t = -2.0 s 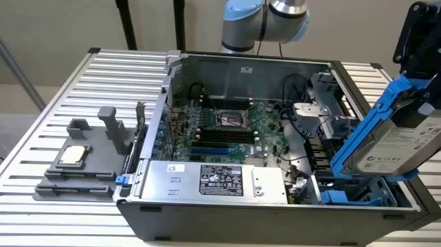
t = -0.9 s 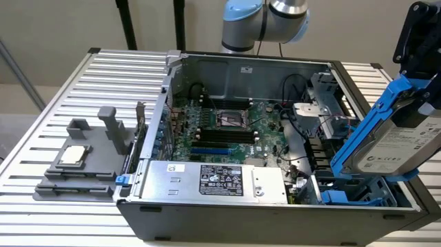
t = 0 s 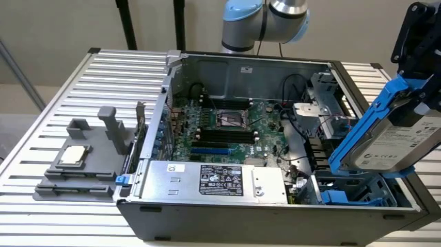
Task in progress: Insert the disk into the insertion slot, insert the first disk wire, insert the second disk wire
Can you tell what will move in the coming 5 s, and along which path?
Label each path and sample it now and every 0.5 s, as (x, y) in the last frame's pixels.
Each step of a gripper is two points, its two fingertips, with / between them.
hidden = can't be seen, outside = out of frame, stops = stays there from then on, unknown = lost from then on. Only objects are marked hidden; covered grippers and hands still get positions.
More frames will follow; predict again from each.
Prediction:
hard disk in blue caddy: (391, 132) (392, 135) (390, 139) (386, 146) (382, 150) (380, 153) (378, 155) (377, 156) stops
gripper: (385, 81)/(394, 94) (385, 82)/(394, 94) (385, 87)/(394, 100) (381, 93)/(390, 106) (376, 98)/(384, 110) (373, 100)/(381, 113) (370, 102)/(379, 114) (369, 103)/(377, 115) stops

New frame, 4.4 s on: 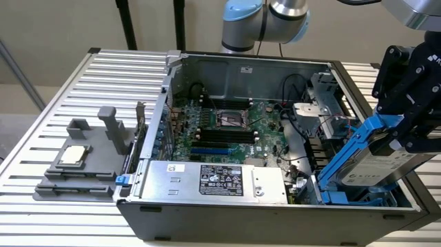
hard disk in blue caddy: (375, 157) (374, 157) (373, 157) (373, 156) (372, 157) (370, 158) (369, 159) (368, 160) (367, 161) (365, 162) (364, 164)
gripper: (368, 104)/(376, 116) (367, 103)/(375, 115) (366, 103)/(374, 115) (366, 103)/(374, 115) (365, 104)/(373, 116) (364, 104)/(371, 116) (363, 105)/(370, 117) (361, 106)/(368, 118) (359, 107)/(366, 119) (358, 108)/(365, 120) (356, 109)/(363, 121)

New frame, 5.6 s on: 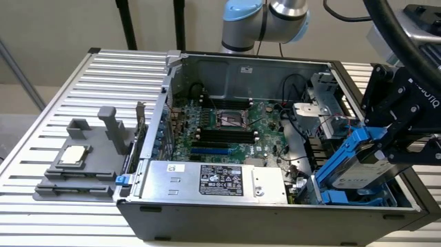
hard disk in blue caddy: (362, 165) (350, 182) (342, 192) stops
gripper: (355, 110)/(362, 122) (353, 109)/(362, 125) (355, 108)/(364, 124) (358, 106)/(367, 122) (359, 103)/(368, 118) (358, 102)/(367, 117) (356, 102)/(364, 116) (354, 100)/(362, 114) (354, 102)/(362, 115) (351, 105)/(359, 119) (349, 109)/(357, 121)

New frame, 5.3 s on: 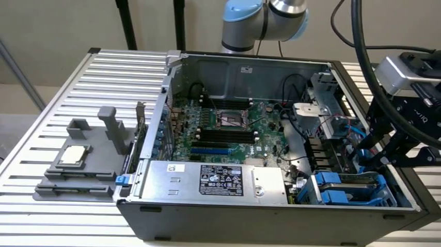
gripper: (349, 110)/(357, 122) (347, 110)/(355, 123) (343, 107)/(355, 127) (343, 107)/(358, 131) (347, 110)/(363, 135) (351, 114)/(367, 139) (354, 119)/(370, 145) (357, 121)/(373, 147) (356, 121)/(371, 148) stops

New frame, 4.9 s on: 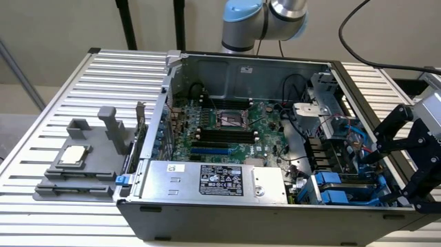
gripper: (353, 122)/(368, 148) (352, 123)/(368, 148) (352, 123)/(365, 145) (352, 123)/(363, 142) (352, 121)/(363, 139) (352, 119)/(363, 138) (353, 120)/(364, 138) (354, 122)/(364, 137) (354, 124)/(362, 135) stops

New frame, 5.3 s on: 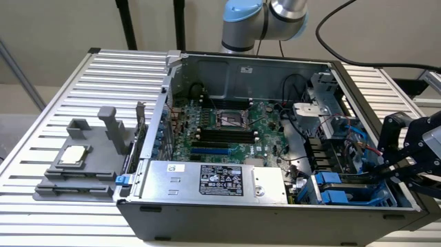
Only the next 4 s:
gripper: (357, 128)/(359, 131) (357, 128)/(359, 131) (354, 127)/(356, 129) (348, 127)/(350, 130) stops

